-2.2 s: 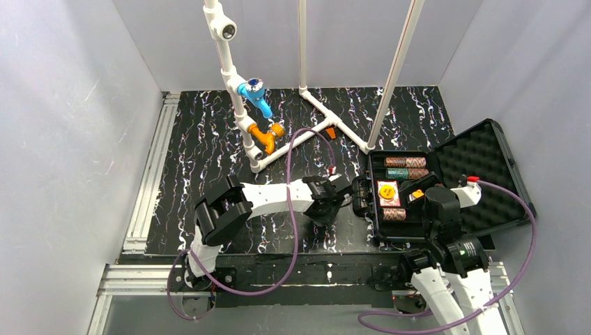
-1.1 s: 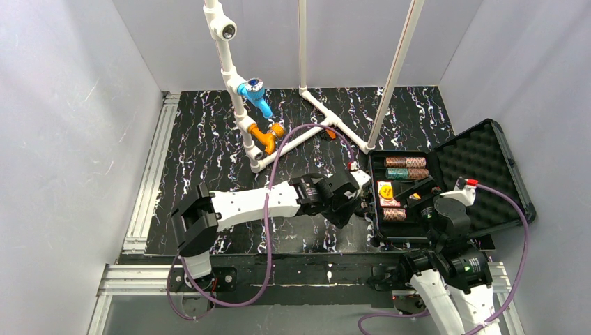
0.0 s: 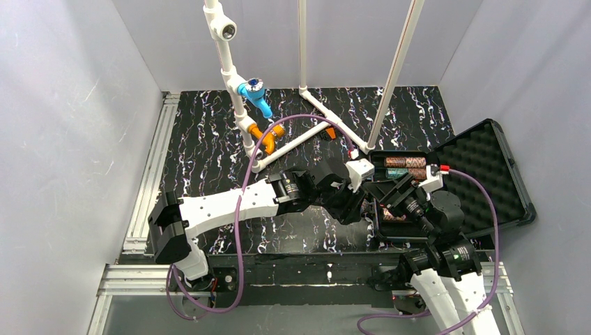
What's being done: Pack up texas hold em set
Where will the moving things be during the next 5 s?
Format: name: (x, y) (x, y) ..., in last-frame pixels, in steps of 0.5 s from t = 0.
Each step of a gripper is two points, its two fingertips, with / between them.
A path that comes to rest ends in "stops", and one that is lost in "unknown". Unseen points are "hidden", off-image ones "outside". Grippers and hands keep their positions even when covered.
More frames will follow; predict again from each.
purple poker chip stack: hidden hidden hidden hidden hidden hidden hidden (382, 214) (403, 217) (414, 217) (418, 219)
robot's left gripper: (355, 208)/(361, 216) (355, 208)/(361, 216) (354, 208)/(360, 216) (354, 206)/(359, 214) (355, 204)/(361, 212) (355, 202)/(361, 210) (338, 190)/(357, 212) (298, 191)/(318, 210) (263, 164)/(280, 170) (259, 147)/(274, 151) (248, 129)/(262, 132)
robot's right gripper: (366, 183)/(375, 192) (362, 187)/(369, 194) (359, 189)/(366, 195) (357, 193)/(365, 199) (355, 195)/(361, 200) (355, 195)/(360, 199) (364, 201)/(372, 207) (385, 200)/(395, 208) (416, 205)/(428, 215) (419, 204)/(430, 215) (427, 207)/(437, 219)

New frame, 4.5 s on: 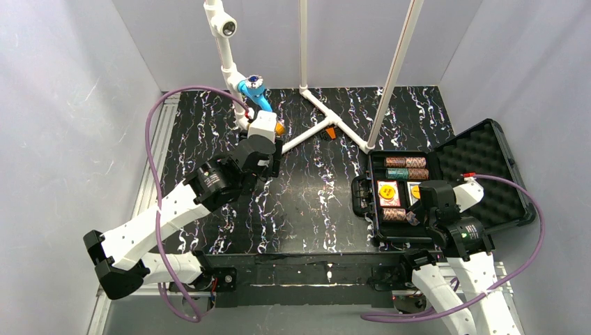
white pipe frame with faucets: (299, 92) (297, 87) (288, 85) (283, 84) stops
robot's left gripper: (260, 149)/(275, 154) (252, 133)/(266, 136) (234, 127)/(251, 128) (233, 147)/(258, 151) (229, 156)/(255, 160) (231, 167)/(256, 172) (233, 170)/(258, 175) (235, 173)/(259, 178) (244, 175)/(266, 181) (252, 176)/(273, 183) (262, 180)/(282, 188)
robot's right gripper: (419, 205)/(431, 215) (425, 206)/(435, 218) (428, 211)/(437, 224) (423, 209)/(429, 223) (422, 205)/(426, 218) (424, 207)/(427, 221) (423, 206)/(427, 219) (421, 207)/(426, 219) (420, 207)/(424, 219) (415, 204)/(420, 220) (407, 195)/(417, 220)

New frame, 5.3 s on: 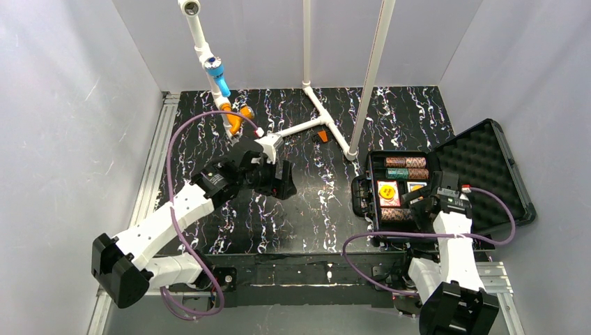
purple poker chip stack: (414, 214) (414, 214) (414, 214) (414, 214) (414, 214) (414, 214) (412, 214) (403, 219) (385, 220) (352, 221) (347, 220)
black poker case: (441, 186) (441, 186) (441, 186) (441, 186) (441, 186) (441, 186) (440, 186) (428, 188) (401, 188) (379, 193) (375, 193)
robot's left gripper: (277, 182)/(296, 190) (302, 183)/(321, 191) (327, 180)/(347, 186) (347, 174)/(366, 180) (360, 175)/(376, 182) (364, 173)/(375, 177) (365, 176)/(370, 177) (347, 186)/(352, 187) (322, 189)/(327, 189) (300, 181)/(307, 181) (281, 181)/(297, 181)
robot's right gripper: (404, 204)/(416, 230) (406, 167)/(423, 190) (403, 134)/(421, 155) (396, 135)/(415, 154) (402, 134)/(423, 152) (400, 140)/(421, 156) (399, 144)/(420, 161) (399, 146)/(418, 163) (397, 147)/(417, 164) (408, 137)/(432, 155) (447, 132)/(476, 153)

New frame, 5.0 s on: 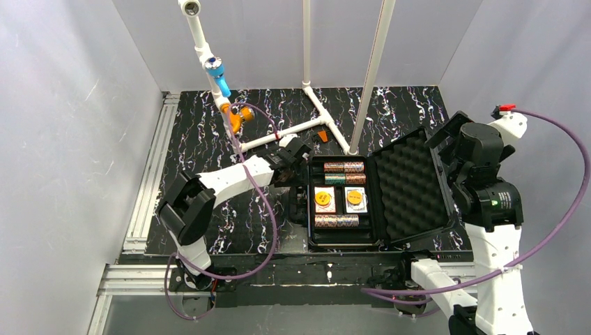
black poker case: (375, 193) (374, 193) (373, 192) (371, 191) (366, 190) (362, 189) (360, 189) (357, 189) (355, 189) (351, 189) (346, 189)
robot's left gripper: (287, 182)/(302, 181) (273, 180)/(291, 181) (265, 186)/(283, 187) (264, 188)/(282, 190) (277, 189)/(293, 191) (313, 182)/(327, 184) (352, 185)/(366, 186) (367, 189)/(380, 189) (381, 186)/(392, 185) (369, 197)/(382, 197) (354, 197)/(367, 196)
robot's right gripper: (441, 133)/(470, 154) (455, 142)/(475, 158) (460, 175)/(467, 183) (447, 171)/(450, 176) (439, 165)/(442, 169) (419, 172)/(422, 175) (414, 174)/(417, 177) (409, 174)/(412, 178) (404, 173)/(407, 177) (399, 174)/(401, 177) (391, 175)/(393, 178)

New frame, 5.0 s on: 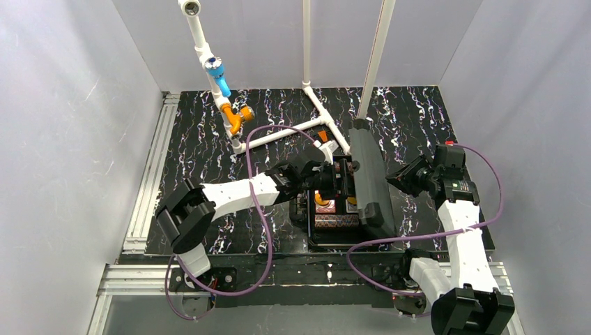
black poker case: (346, 189) (345, 190) (345, 192) (342, 195) (342, 197) stops
robot's left gripper: (349, 195)/(362, 195) (341, 200)/(354, 200) (319, 207)/(332, 206) (299, 209)/(313, 209) (285, 205)/(301, 206) (257, 197)/(274, 197) (257, 199)/(270, 197) (267, 201)/(276, 197) (276, 201)/(281, 198) (283, 202)/(285, 201) (287, 202)/(289, 201)
robot's right gripper: (387, 177)/(389, 179) (385, 177)/(387, 180) (384, 179)/(386, 182) (381, 185)/(383, 188) (379, 185)/(381, 188) (345, 184)/(351, 188) (328, 181)/(336, 184) (323, 184)/(331, 186) stops

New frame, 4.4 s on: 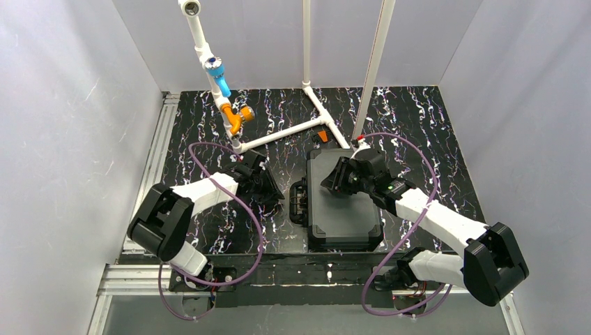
robot's left gripper: (280, 200)/(283, 198) (286, 202)/(288, 201) (288, 201)/(289, 201) (292, 198)/(293, 197) (296, 197)/(297, 196) (300, 197)/(302, 197) (303, 196)/(304, 196) stops

